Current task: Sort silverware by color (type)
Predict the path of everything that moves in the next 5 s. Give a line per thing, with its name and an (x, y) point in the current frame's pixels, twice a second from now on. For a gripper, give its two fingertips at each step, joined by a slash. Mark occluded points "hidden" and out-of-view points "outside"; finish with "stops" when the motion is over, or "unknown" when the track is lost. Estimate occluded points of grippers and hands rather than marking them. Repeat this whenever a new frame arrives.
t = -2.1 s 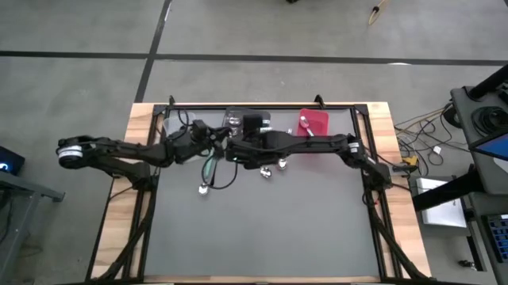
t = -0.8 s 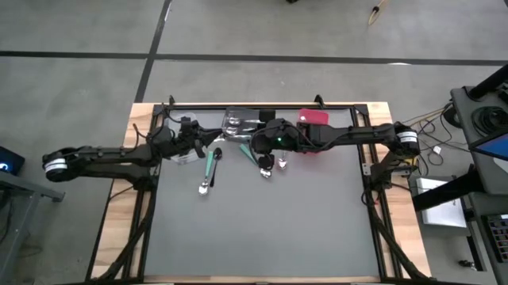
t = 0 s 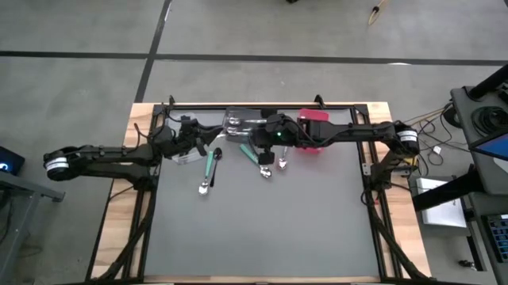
silver spoon with patterned handle: (237, 135) (245, 131) stops
robot's left gripper: (222, 127)/(223, 129) (217, 119)/(221, 124) (215, 119)/(220, 123) (215, 120)/(220, 125) (215, 120)/(220, 125) (215, 120)/(220, 125) (222, 137)/(226, 143) (226, 151)/(228, 158) (227, 159)/(229, 165) (226, 173)/(226, 181) (225, 175)/(225, 183)
robot's right gripper: (249, 134)/(249, 133) (259, 122)/(259, 121) (260, 123)/(261, 122) (255, 124)/(255, 123) (254, 126)/(254, 125) (253, 129)/(255, 125) (251, 124)/(252, 122) (259, 143)/(260, 140) (262, 167)/(262, 164) (264, 175)/(266, 172) (259, 174)/(263, 167)

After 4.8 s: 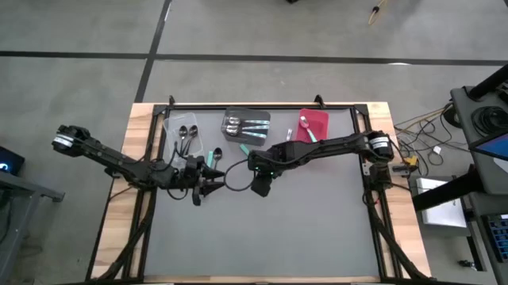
spoon with teal handle: (256, 161) (256, 161) (256, 161) (257, 171) (259, 192) (259, 192) (265, 193) (271, 194) (277, 194) (282, 193) (287, 192)
robot's left gripper: (225, 175)/(225, 183) (225, 174)/(225, 183) (225, 174)/(225, 183) (225, 174)/(225, 184) (224, 182)/(225, 192) (229, 187)/(230, 195) (225, 183)/(226, 191) (217, 172)/(218, 180) (218, 173)/(219, 181) (219, 174)/(221, 182) (223, 174)/(224, 182)
robot's right gripper: (259, 180)/(262, 173) (255, 170)/(260, 163) (255, 165)/(259, 160) (258, 174)/(259, 173) (264, 193)/(263, 191) (264, 193)/(264, 188) (240, 186)/(241, 183) (241, 199)/(241, 198) (283, 209)/(283, 209) (276, 199)/(276, 199) (273, 186)/(273, 186)

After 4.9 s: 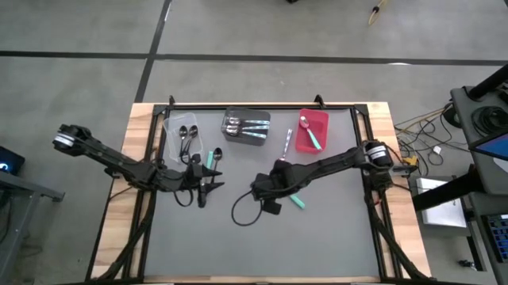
spoon with teal handle: (287, 192) (287, 192) (287, 192) (286, 191) (285, 192) (279, 185) (280, 158) (297, 142) (315, 134) stops
robot's left gripper: (222, 174)/(224, 183) (224, 175)/(226, 183) (224, 174)/(226, 182) (224, 174)/(226, 182) (224, 172)/(226, 180) (224, 171)/(226, 179) (224, 164)/(226, 173) (222, 159)/(225, 168) stops
robot's right gripper: (271, 188)/(271, 188) (282, 185)/(282, 185) (284, 187)/(285, 186) (282, 193)/(285, 185) (285, 193)/(285, 192) (279, 190)/(280, 189) (273, 163)/(274, 162) (304, 139)/(305, 138) (315, 135)/(316, 134) (316, 131)/(317, 130) (313, 130)/(314, 130)

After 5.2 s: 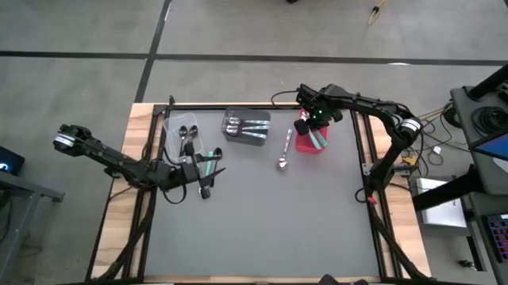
robot's left gripper: (222, 158)/(225, 167) (222, 158)/(225, 167) (222, 158)/(225, 167) (223, 159)/(226, 168) (226, 170)/(228, 178) (230, 176)/(232, 183) (240, 177)/(243, 185) (234, 181)/(239, 188) (210, 185)/(215, 191) (210, 174)/(216, 179) (211, 168)/(217, 172)
robot's right gripper: (313, 130)/(314, 130) (312, 132)/(313, 132) (311, 134)/(312, 133) (305, 128)/(311, 125) (276, 134)/(279, 129) (263, 150)/(264, 143) stops

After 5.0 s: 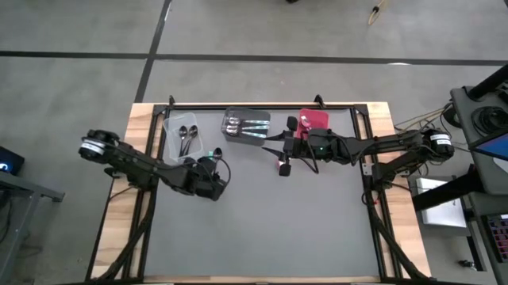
robot's left gripper: (211, 168)/(217, 172) (213, 169)/(219, 174) (219, 172)/(225, 176) (212, 170)/(219, 174) (211, 169)/(220, 173) (211, 167)/(220, 171) (214, 170)/(223, 173) (220, 177)/(227, 183) (215, 168)/(221, 176) stops
robot's right gripper: (262, 147)/(263, 140) (262, 147)/(263, 140) (262, 147)/(263, 140) (262, 147)/(263, 140) (262, 147)/(263, 140) (262, 147)/(263, 140) (262, 147)/(263, 140) (268, 143)/(270, 137) (273, 139)/(275, 132) (274, 135)/(276, 129) (274, 135)/(276, 129)

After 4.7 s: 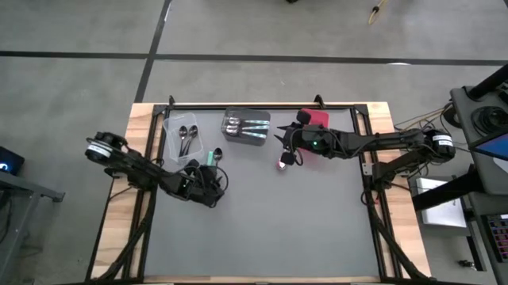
black spoon: (215, 166) (219, 168) (221, 169) (222, 169) (222, 169) (224, 170) (225, 174) (225, 185) (225, 196) stops
robot's left gripper: (215, 169)/(221, 176) (216, 172)/(222, 177) (220, 177)/(223, 179) (222, 175)/(226, 179) (221, 169)/(226, 173) (222, 172)/(226, 175) (224, 175)/(224, 176) (226, 187)/(226, 187) (224, 195)/(225, 197) (227, 187)/(231, 193) (229, 187)/(234, 194)

